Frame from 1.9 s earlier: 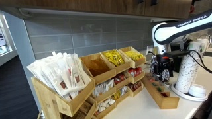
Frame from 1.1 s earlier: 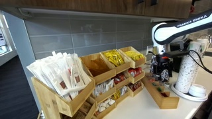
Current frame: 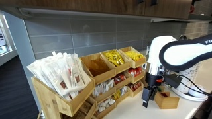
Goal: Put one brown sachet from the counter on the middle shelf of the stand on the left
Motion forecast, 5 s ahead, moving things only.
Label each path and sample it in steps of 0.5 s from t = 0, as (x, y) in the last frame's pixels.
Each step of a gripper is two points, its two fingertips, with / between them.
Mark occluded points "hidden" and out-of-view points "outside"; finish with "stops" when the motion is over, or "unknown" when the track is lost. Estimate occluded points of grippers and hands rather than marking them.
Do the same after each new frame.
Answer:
gripper: (151, 100)/(145, 106) (151, 99)/(145, 106) (138, 109)/outside (134, 114)/outside outside outside outside outside outside outside outside

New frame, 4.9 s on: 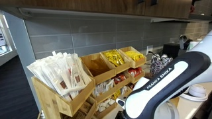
brown sachet: hidden hidden hidden hidden hidden (93, 113) (90, 102) (90, 101) (88, 102) (85, 105) (86, 106)
gripper: outside outside outside outside outside (96, 107)/(96, 109) (92, 97)/(92, 98) (93, 98)/(93, 99) (91, 97)/(91, 99) (87, 100)/(87, 102) (89, 94)/(87, 106)

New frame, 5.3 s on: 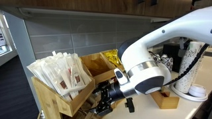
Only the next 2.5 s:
gripper: (92, 93)/(90, 111) (99, 103)/outside (110, 107)/outside (116, 105)/outside (117, 96)/(115, 111) (121, 90)/(119, 105)

